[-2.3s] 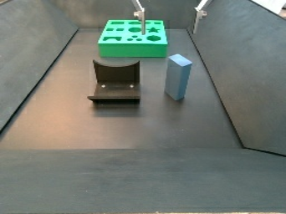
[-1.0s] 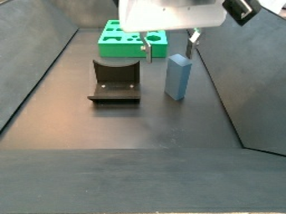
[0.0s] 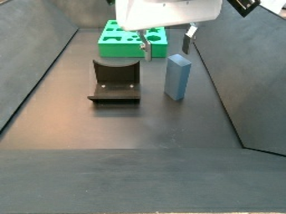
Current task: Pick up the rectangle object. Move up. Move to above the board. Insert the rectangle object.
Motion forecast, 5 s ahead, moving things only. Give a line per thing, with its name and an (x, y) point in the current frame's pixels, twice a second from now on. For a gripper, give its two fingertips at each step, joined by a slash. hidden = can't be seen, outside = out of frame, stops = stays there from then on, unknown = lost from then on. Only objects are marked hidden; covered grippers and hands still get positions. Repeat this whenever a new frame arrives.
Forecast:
blue rectangular block: (177, 77) (177, 77) (175, 78) (170, 80) (170, 80) (171, 72) (175, 56) (181, 34) (186, 13) (187, 5) hidden
gripper: (150, 60)/(183, 54) (152, 66)/(182, 57) (153, 79)/(179, 70) (160, 77)/(172, 72) (161, 77)/(172, 73) (160, 71)/(172, 67) (163, 54)/(176, 50) (168, 31)/(181, 27) outside outside outside

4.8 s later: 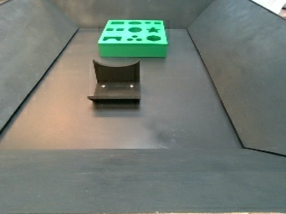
blue rectangular block: hidden hidden hidden hidden hidden hidden hidden hidden hidden (139, 1) (130, 3)

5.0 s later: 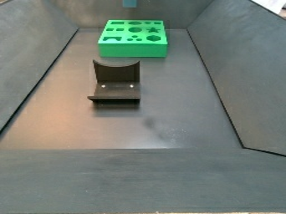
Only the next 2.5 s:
blue rectangular block: (130, 3) (121, 4) (118, 6) (115, 7) (116, 9) (117, 10)
gripper: outside outside outside/(117, 0) outside/(117, 3) (118, 2)/(118, 6) (119, 4)/(119, 9)

